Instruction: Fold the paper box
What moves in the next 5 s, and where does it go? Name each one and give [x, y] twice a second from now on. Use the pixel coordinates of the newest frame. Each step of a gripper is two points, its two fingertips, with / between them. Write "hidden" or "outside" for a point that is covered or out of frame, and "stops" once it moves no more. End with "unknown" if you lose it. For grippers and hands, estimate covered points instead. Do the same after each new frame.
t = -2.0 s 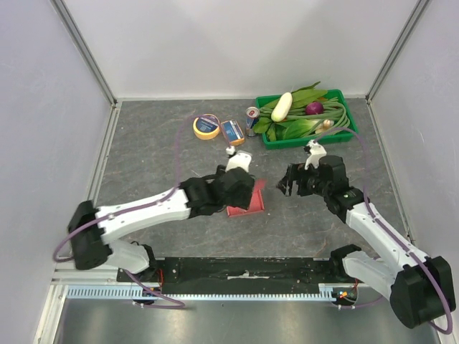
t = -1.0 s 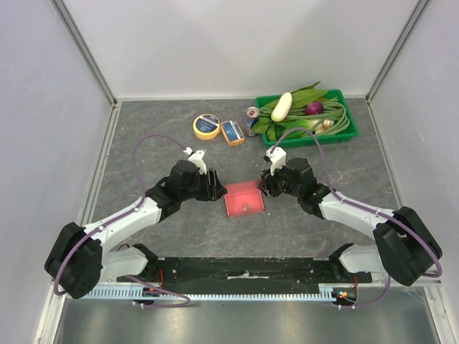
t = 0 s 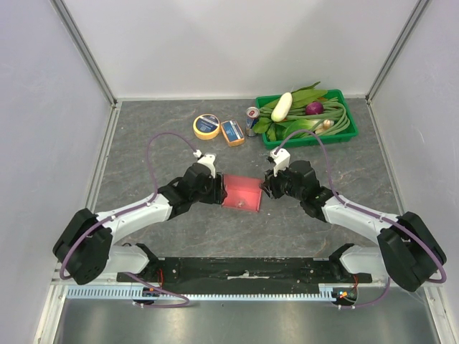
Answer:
red paper box: [242, 192] [242, 192] [242, 186] [242, 189] [242, 190] [243, 190] [244, 190] [245, 190] [244, 188] [242, 185] [239, 182]
robot's left gripper: [214, 192]/[226, 193] [215, 184]/[226, 186] [222, 180]/[228, 182] [211, 167]/[224, 170] [222, 172]/[231, 178] [224, 176]/[227, 179] [226, 177]/[226, 177] [229, 179]/[229, 179] [229, 176]/[229, 176] [227, 175]/[227, 175] [223, 172]/[223, 172]
robot's right gripper: [260, 185]/[265, 181] [263, 185]/[266, 183] [264, 185]/[264, 184] [262, 185]/[265, 183] [260, 184]/[263, 181] [261, 184]/[262, 183] [262, 184]/[263, 183] [263, 183]/[263, 183] [262, 183]/[263, 183] [265, 182]/[266, 182] [260, 175]/[260, 175]

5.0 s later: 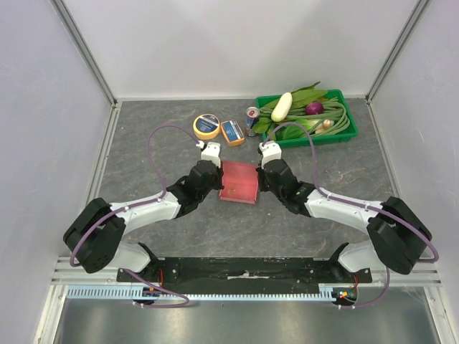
robot's left gripper: [222, 172]/[222, 172] [225, 175]/[225, 175] [227, 179]/[227, 179] [228, 191]/[228, 191] [208, 176]/[222, 176] [207, 170]/[217, 172] [214, 171]/[219, 172] [212, 174]/[217, 176] [215, 175]/[215, 175] [216, 166]/[216, 166] [220, 168]/[220, 168]
robot's right gripper: [260, 174]/[260, 174] [263, 175]/[263, 175] [263, 180]/[263, 180] [267, 181]/[267, 181] [262, 179]/[262, 179] [253, 175]/[253, 175] [250, 175]/[250, 175] [251, 175]/[251, 175] [251, 174]/[251, 174] [253, 167]/[253, 167] [255, 169]/[255, 169]

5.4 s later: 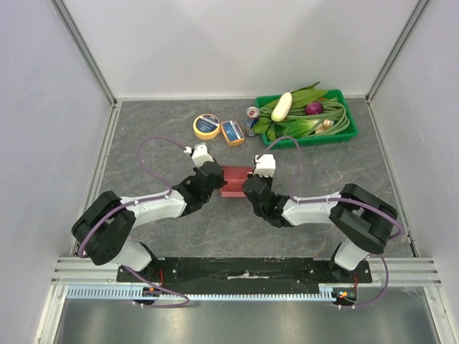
red paper box: [236, 181] [236, 185] [234, 187] [231, 185] [232, 186] [234, 188] [236, 190] [237, 193] [236, 196] [239, 199] [244, 202]
robot's left gripper: [221, 172]/[221, 172] [221, 179]/[221, 179] [219, 183]/[219, 183] [214, 185]/[214, 185] [214, 186]/[214, 186] [215, 187]/[215, 187] [217, 188]/[217, 188] [218, 189]/[218, 189] [214, 196]/[224, 196] [219, 193]/[226, 194] [239, 203]/[240, 203]
robot's right gripper: [257, 173]/[257, 173] [257, 181]/[257, 181] [253, 183]/[264, 182] [263, 196]/[286, 192] [258, 166]/[275, 173] [239, 169]/[253, 177] [238, 169]/[247, 183] [238, 177]/[241, 183] [238, 184]/[238, 184] [247, 202]/[247, 202] [252, 209]/[257, 215]

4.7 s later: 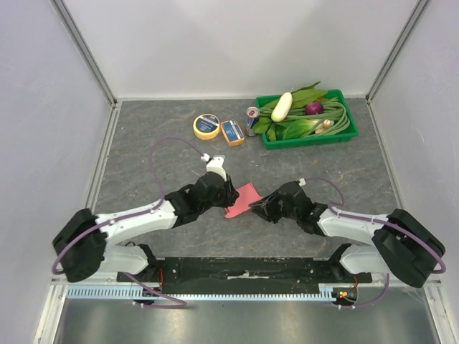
red paper box: [242, 201] [245, 204] [246, 206] [246, 207] [247, 206] [248, 206] [249, 205] [251, 205] [246, 206] [233, 210] [232, 216]
robot's left gripper: [235, 194]/[238, 194] [241, 203]/[242, 203] [233, 202]/[242, 203] [216, 204]/[229, 202] [222, 219]/[233, 210] [225, 218]/[234, 208] [230, 214]/[237, 204] [234, 212]/[240, 204] [235, 207]/[237, 204] [218, 212]/[219, 209] [216, 223]/[217, 219]
robot's right gripper: [251, 205]/[253, 209] [250, 210]/[262, 213] [246, 197]/[248, 197] [253, 200]/[257, 199] [259, 195]/[263, 193] [260, 198]/[263, 197] [263, 197]/[265, 197] [266, 198]/[267, 199] [256, 198]/[270, 193] [233, 232]/[241, 209] [232, 221]/[234, 209]

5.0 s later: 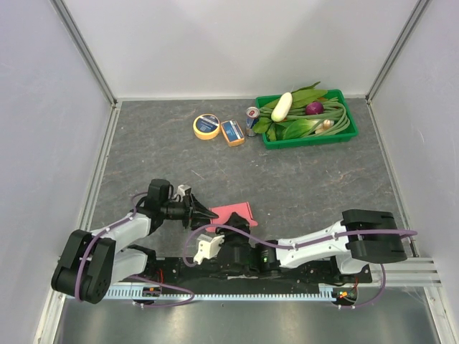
red paper box: [232, 216] [240, 215] hidden [239, 207] stops
robot's left gripper: [216, 223]/[217, 218] [201, 216]/[210, 205] [189, 207]/[198, 202] [208, 201]/[214, 201] [208, 190]/[221, 193] [218, 191]/[224, 194] [220, 192]/[222, 193] [222, 191]/[222, 191] [223, 190]/[223, 190] [221, 192]/[221, 192] [221, 194]/[221, 194]
robot's right gripper: [232, 220]/[233, 211] [240, 218]/[241, 213] [236, 207]/[237, 201] [238, 209]/[239, 204] [238, 208]/[239, 203] [238, 208]/[240, 203] [238, 208]/[239, 203] [238, 208]/[240, 203] [238, 208]/[240, 203] [235, 209]/[237, 204] [234, 212]/[241, 199]

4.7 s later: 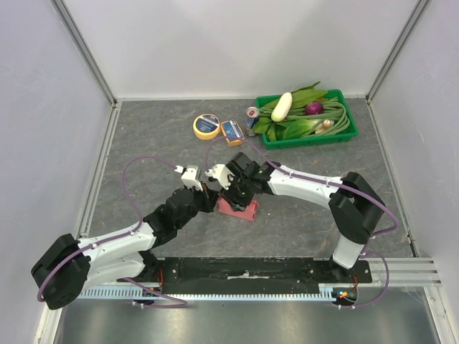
robot's right gripper: [234, 209]/[237, 202] [235, 209]/[245, 195] [236, 209]/[244, 197] [236, 207]/[245, 195] [250, 198]/[264, 187] [266, 203]/[272, 199] [263, 199]/[267, 196] [262, 200]/[266, 197] [261, 203]/[264, 201] stops

